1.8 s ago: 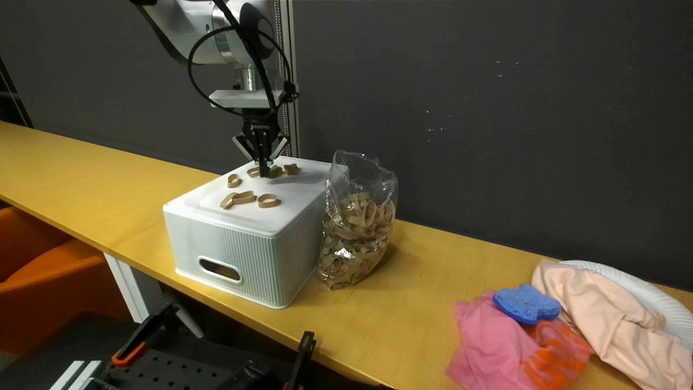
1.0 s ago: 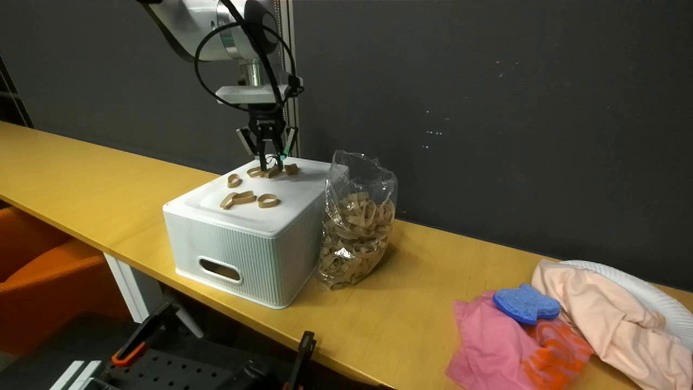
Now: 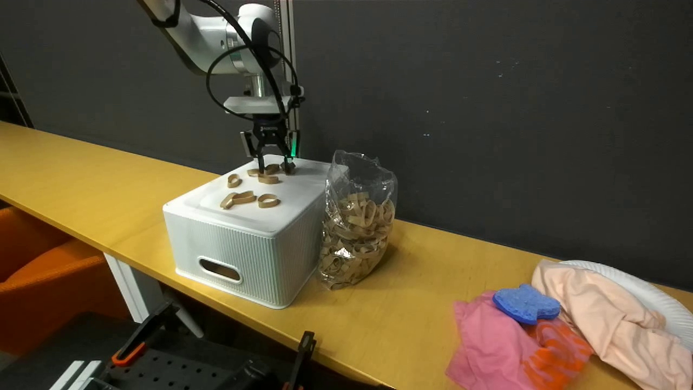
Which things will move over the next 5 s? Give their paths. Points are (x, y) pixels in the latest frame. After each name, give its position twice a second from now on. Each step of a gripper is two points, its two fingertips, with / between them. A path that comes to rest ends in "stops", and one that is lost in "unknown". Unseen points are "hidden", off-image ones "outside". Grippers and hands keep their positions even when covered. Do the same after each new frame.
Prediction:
tan rubber band: (272, 169) (272, 168) (277, 163) (295, 149) (312, 135) (331, 132) (351, 151) (367, 171) (363, 191) (362, 199) (362, 199)
gripper: (288, 171)/(264, 171) (273, 172)/(268, 172) (271, 166)/(270, 166) (272, 146)/(271, 146) (291, 131)/(290, 131) (332, 140)/(331, 140) (352, 169)/(351, 169) (363, 173)/(362, 172) (361, 177)/(347, 176) (364, 155)/(327, 154) (316, 123)/(277, 125)

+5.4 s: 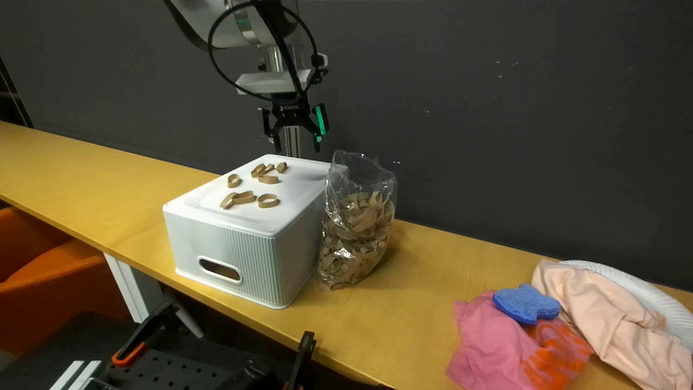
tan rubber band: (258, 170) (258, 170) (258, 170) (259, 171) (256, 170) (259, 165) (263, 159) (256, 148) (235, 145) (227, 161) (231, 173)
tan rubber band: (281, 167) (281, 167) (281, 167) (281, 167) (281, 167) (279, 167) (276, 161) (263, 150) (246, 149) (245, 164) (249, 176)
gripper: (317, 151)/(281, 152) (299, 159)/(266, 160) (290, 162)/(257, 163) (289, 168)/(256, 169) (291, 168)/(258, 169) (284, 167)/(264, 168) (275, 166)/(273, 166) (268, 152)/(267, 152) (249, 150)/(247, 150) (241, 166)/(239, 166) (244, 183)/(243, 183)

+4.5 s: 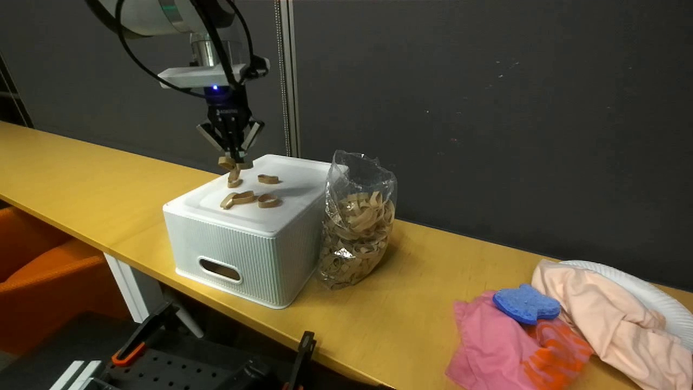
tan rubber band: (226, 163) (231, 174) (236, 185) (238, 185) (249, 197) (246, 201) (249, 200) (252, 188) (280, 157) (314, 151) (338, 161)
tan rubber band: (245, 165) (250, 176) (255, 188) (258, 189) (265, 196) (257, 199) (257, 200) (258, 189) (286, 158) (320, 151) (344, 161)
tan rubber band: (269, 200) (269, 200) (269, 200) (269, 200) (269, 200) (267, 199) (262, 198) (265, 186) (291, 155) (325, 150) (349, 160)
gripper: (241, 168)/(239, 168) (244, 184)/(243, 184) (251, 194)/(249, 194) (255, 191)/(253, 191) (272, 194)/(252, 195) (276, 200)/(251, 200) (264, 201)/(262, 201) (265, 189)/(263, 189) (290, 153)/(288, 153) (333, 149)/(331, 149) (362, 164)/(359, 164)

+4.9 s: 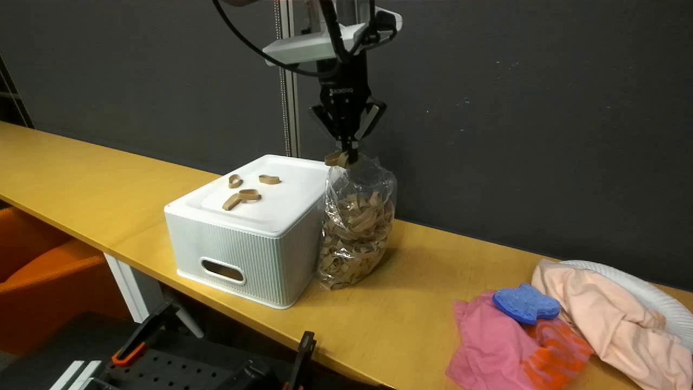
tan rubber band: (335, 159) (346, 166) (357, 172) (364, 191) stops
tan rubber band: (341, 159) (353, 166) (364, 172) (374, 196) stops
tan rubber band: (346, 158) (358, 164) (369, 170) (381, 193) stops
tan rubber band: (249, 195) (249, 195) (249, 195) (249, 195) (249, 195) (249, 195) (249, 195) (249, 195) (245, 195) (240, 195) (246, 180)
tan rubber band: (232, 202) (232, 202) (232, 202) (232, 202) (232, 202) (232, 202) (232, 202) (232, 202) (231, 200) (229, 199) (237, 184)
gripper: (353, 161)/(351, 161) (372, 163)/(369, 163) (376, 174)/(374, 174) (385, 175)/(362, 174) (359, 137)/(319, 138) (281, 128)/(244, 129) (270, 162)/(233, 162) (255, 187)/(218, 185) (248, 197)/(218, 195) (235, 199)/(227, 199) (233, 191)/(232, 191)

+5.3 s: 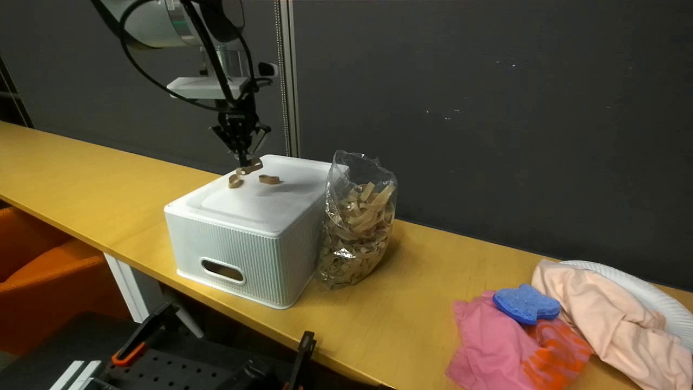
tan rubber band: (253, 166) (250, 169) (246, 172) (241, 174) (236, 176) (246, 180) (247, 183) stops
tan rubber band: (245, 169) (242, 172) (240, 174) (235, 176) (230, 178) (232, 177) (240, 169) (255, 159) (277, 154) (317, 153) (358, 159)
tan rubber band: (235, 181) (234, 181) (233, 181) (230, 181) (227, 181) (227, 179) (236, 171) (250, 161) (272, 156) (309, 156) (351, 161)
gripper: (248, 170)/(247, 170) (249, 166)/(248, 166) (242, 175)/(240, 175) (248, 177)/(228, 176) (236, 180)/(224, 179) (230, 178)/(227, 178) (240, 163)/(238, 163) (258, 163)/(256, 163) (279, 153)/(277, 153) (321, 154)/(318, 154) (362, 159)/(359, 158)

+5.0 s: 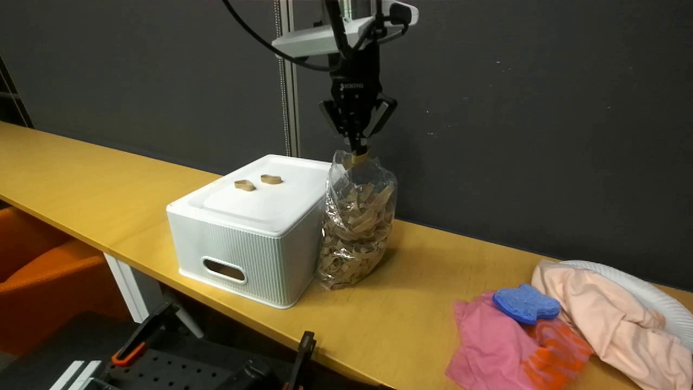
tan rubber band: (358, 159) (362, 174) (367, 188) (369, 198) stops
tan rubber band: (351, 161) (356, 176) (361, 191) (364, 201) stops
gripper: (362, 159)/(359, 158) (380, 172)/(377, 171) (374, 174)/(372, 174) (375, 165)/(350, 163) (322, 125)/(284, 125) (290, 143)/(250, 139) (290, 173)/(250, 169) (276, 182)/(237, 179) (282, 180)/(243, 181) (280, 174)/(243, 176) (273, 175)/(236, 177)

